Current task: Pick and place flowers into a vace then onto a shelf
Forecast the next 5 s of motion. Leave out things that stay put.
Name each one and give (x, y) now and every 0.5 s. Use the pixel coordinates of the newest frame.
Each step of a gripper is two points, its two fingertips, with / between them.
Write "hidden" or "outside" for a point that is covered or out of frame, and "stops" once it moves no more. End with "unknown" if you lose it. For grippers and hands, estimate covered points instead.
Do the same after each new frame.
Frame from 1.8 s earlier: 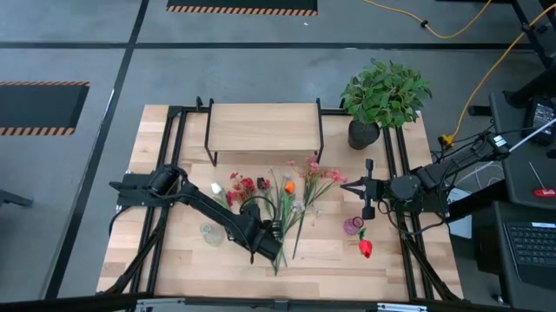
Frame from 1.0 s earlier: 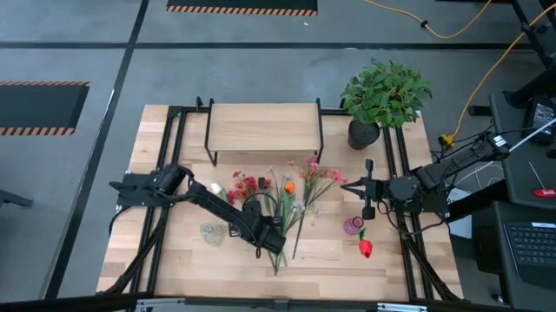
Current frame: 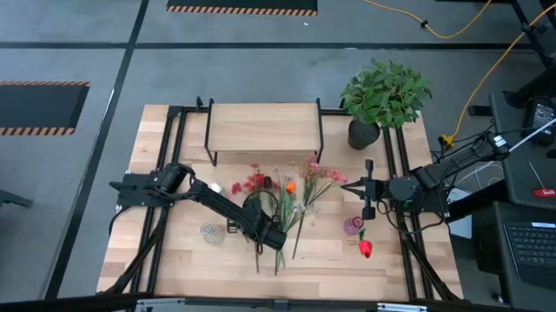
red multi-blossom flower stem: (256, 208) (253, 203) (249, 198) (250, 190) (259, 181) (264, 168) (259, 161) (250, 166) (236, 177) (215, 189) (200, 196)
robot's left gripper: (255, 220)/(255, 220) (253, 216)/(254, 216) (249, 209)/(250, 209) (247, 206)/(247, 206) (256, 194)/(256, 194) (253, 182)/(254, 182) (248, 175)/(248, 175) (243, 180)/(243, 181) (237, 186)/(237, 186) (221, 199)/(221, 199) (210, 207)/(210, 207)

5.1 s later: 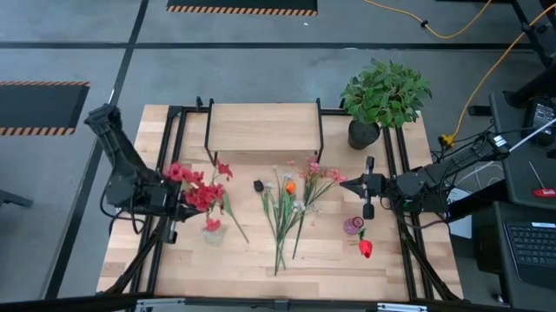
red multi-blossom flower stem: (198, 198) (195, 211) (195, 215) (179, 212) (168, 208) (161, 208) (165, 211) (174, 215) (183, 226) (189, 231) (200, 220)
robot's left gripper: (209, 209)/(209, 209) (204, 217)/(204, 217) (204, 220)/(204, 220) (201, 220)/(201, 220) (194, 214)/(194, 214) (186, 219)/(186, 219) (192, 218)/(192, 218) (197, 223)/(196, 223) (201, 231)/(201, 231) (204, 232)/(204, 233) (206, 220)/(205, 228)

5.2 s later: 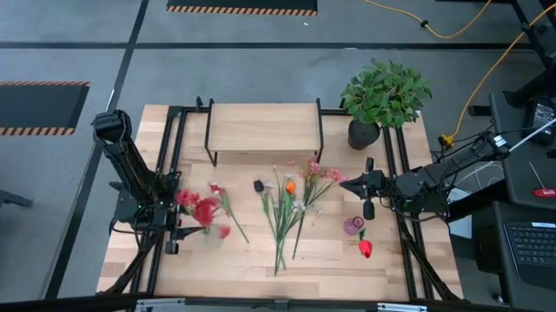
robot's left gripper: (205, 217)/(204, 228) (193, 216)/(192, 230) (197, 207)/(197, 218) (197, 204)/(198, 212) (203, 197)/(204, 199) (210, 173)/(210, 173) (208, 145)/(208, 145) (203, 124)/(203, 124) (231, 131)/(231, 131) (247, 124)/(247, 124) (258, 142)/(258, 142)

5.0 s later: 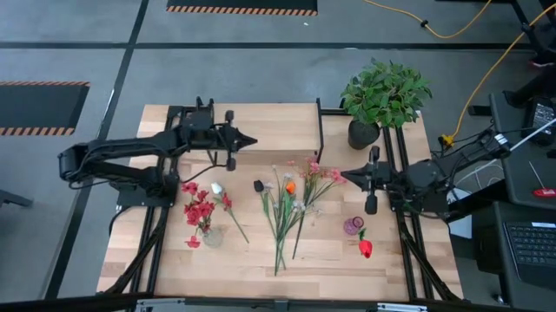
robot's left gripper: (258, 142)/(258, 142) (261, 146)/(261, 146) (261, 146)/(261, 146) (260, 146)/(260, 146) (260, 154)/(260, 154) (260, 152)/(259, 156) (259, 146)/(258, 156) (255, 154)/(252, 162) (251, 169)/(247, 177) (248, 186)/(243, 192) (243, 194)/(239, 199)
robot's right gripper: (341, 174)/(341, 174) (323, 177)/(323, 177) (315, 173)/(315, 172) (320, 172)/(320, 171) stops

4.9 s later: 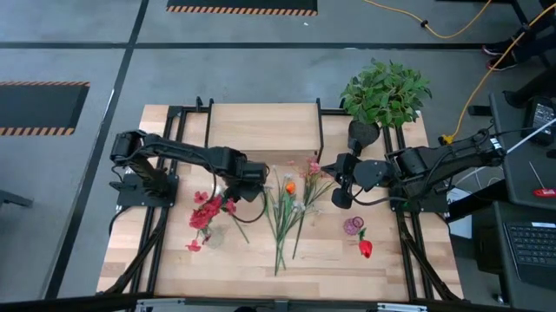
white tulip: (229, 211) (229, 211) (229, 211) (229, 211) (230, 210) (230, 208) (234, 203) (242, 191) (250, 179) (256, 173) (261, 168)
robot's left gripper: (244, 193)/(240, 198) (240, 195)/(235, 200) (238, 198)/(234, 202) (234, 201)/(230, 205) (228, 200)/(224, 204) (227, 200)/(223, 203) (227, 198)/(227, 198) (236, 187)/(236, 187) (244, 179)/(244, 179) (249, 173)/(248, 173) (257, 161)/(257, 161)

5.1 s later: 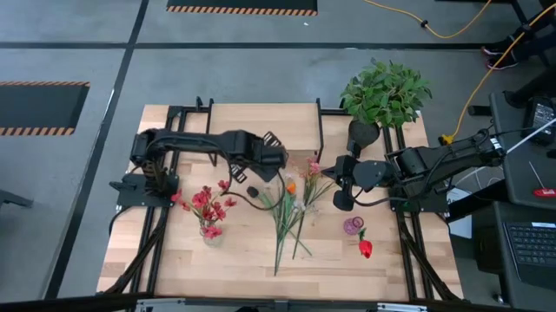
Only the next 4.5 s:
white tulip: (262, 166) (268, 149) (278, 140) (286, 137) (291, 141) (296, 139) (300, 138) (301, 140) (302, 139) (304, 135)
robot's left gripper: (260, 157)/(260, 157) (269, 134)/(269, 134) (280, 133)/(280, 133) (289, 133)/(289, 133) (295, 143)/(295, 143) (301, 137)/(301, 137) (303, 139)/(303, 139) (302, 141)/(302, 141) stops
robot's right gripper: (322, 173)/(322, 173) (322, 173)/(322, 172) (313, 152)/(313, 151) (311, 141)/(311, 140) (306, 149)/(306, 145) (302, 155)/(301, 146) (300, 153)/(298, 144) (300, 150)/(299, 147) (300, 150)/(300, 150) (302, 136)/(302, 136)

